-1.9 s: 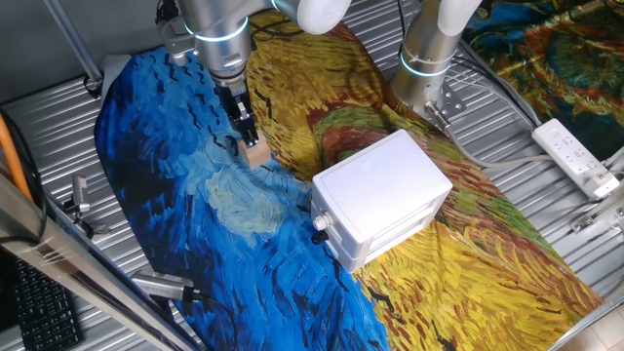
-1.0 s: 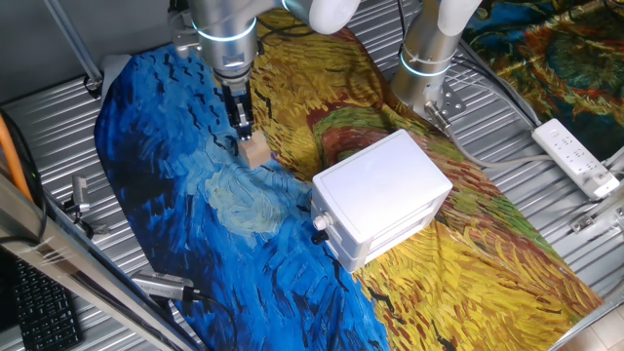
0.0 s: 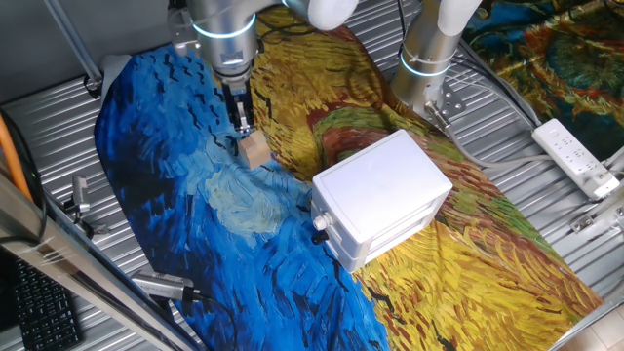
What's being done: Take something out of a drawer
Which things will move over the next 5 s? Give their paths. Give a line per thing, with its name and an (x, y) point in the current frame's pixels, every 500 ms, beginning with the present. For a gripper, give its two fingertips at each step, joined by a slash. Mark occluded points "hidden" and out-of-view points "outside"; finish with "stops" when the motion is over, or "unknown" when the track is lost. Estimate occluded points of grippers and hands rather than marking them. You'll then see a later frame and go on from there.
gripper: (243, 134)/(243, 134) (243, 153)/(243, 153) (250, 162)/(250, 162) (267, 176)/(267, 176) (266, 184)/(266, 184) (267, 184)/(267, 184) (268, 186)/(268, 186) (275, 201)/(275, 201) (282, 201)/(282, 201) stops

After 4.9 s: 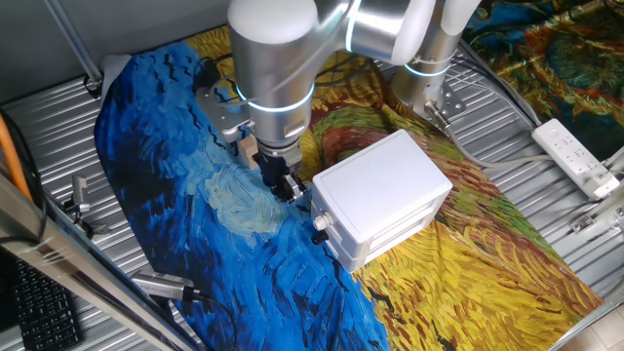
gripper: (281, 201)/(281, 201) (288, 206)/(288, 206) (308, 226)/(308, 226) (312, 229)/(312, 229) (318, 224)/(318, 224) (318, 222)/(318, 222) (320, 220)/(320, 220) (322, 222)/(320, 220) (324, 224)/(319, 215) (324, 223)/(318, 215) (325, 228)/(315, 213)

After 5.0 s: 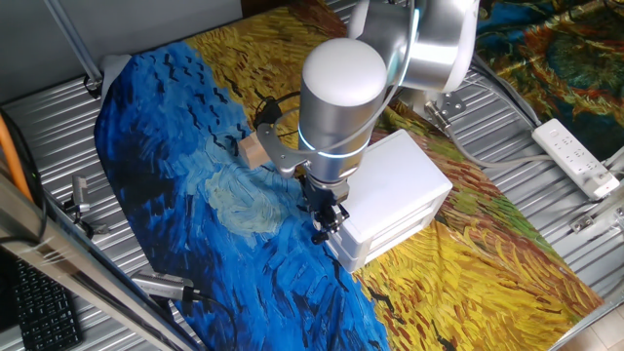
gripper: (325, 228)/(315, 213) (325, 229)/(314, 214) (325, 231)/(315, 216) (325, 233)/(315, 218) (324, 232)/(316, 220) (323, 230)/(317, 222) (323, 231)/(317, 222) (322, 232)/(316, 223) (321, 236)/(315, 227) stops

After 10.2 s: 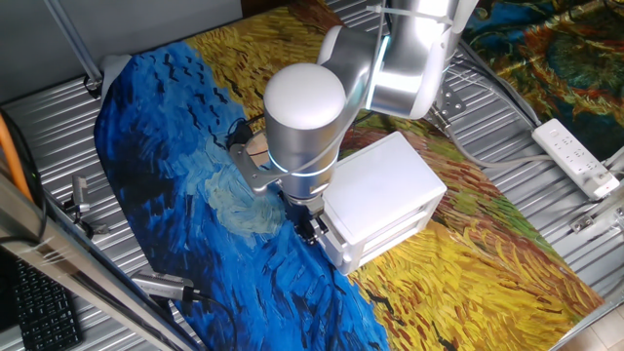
translucent white drawer: (369, 202) (369, 202) (369, 202) (368, 202) (368, 201) (368, 201) (367, 201) (363, 204) (360, 207) (357, 210) (353, 214)
gripper: (306, 237)/(300, 229) (306, 237)/(300, 229) (306, 237)/(300, 229) (306, 237)/(300, 229) (306, 237)/(300, 229) (305, 237)/(299, 229) (306, 237)/(299, 229) (301, 243)/(295, 234) (298, 247)/(292, 238) (295, 251)/(289, 242) (292, 255)/(286, 246)

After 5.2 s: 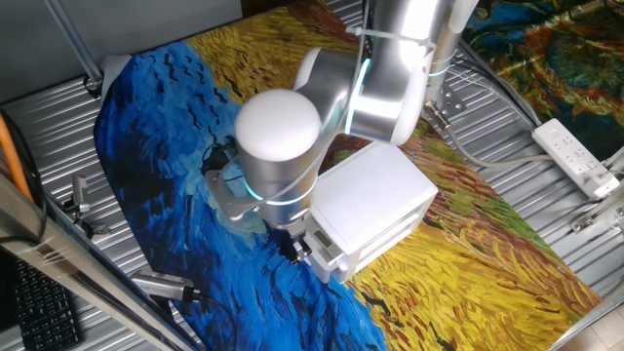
translucent white drawer: (352, 215) (348, 219) (345, 224) (341, 229) (338, 234) (336, 237) (334, 242) (332, 245) (330, 249) (328, 252) (326, 254)
gripper: (290, 257)/(284, 248) (287, 261)/(280, 252) (283, 265)/(277, 256) (280, 270)/(274, 261) (277, 275)/(271, 265) (274, 278)/(268, 269) (272, 282)/(266, 273) (270, 285)/(264, 276) (268, 289)/(261, 280) (264, 293)/(257, 284) (261, 298)/(254, 288)

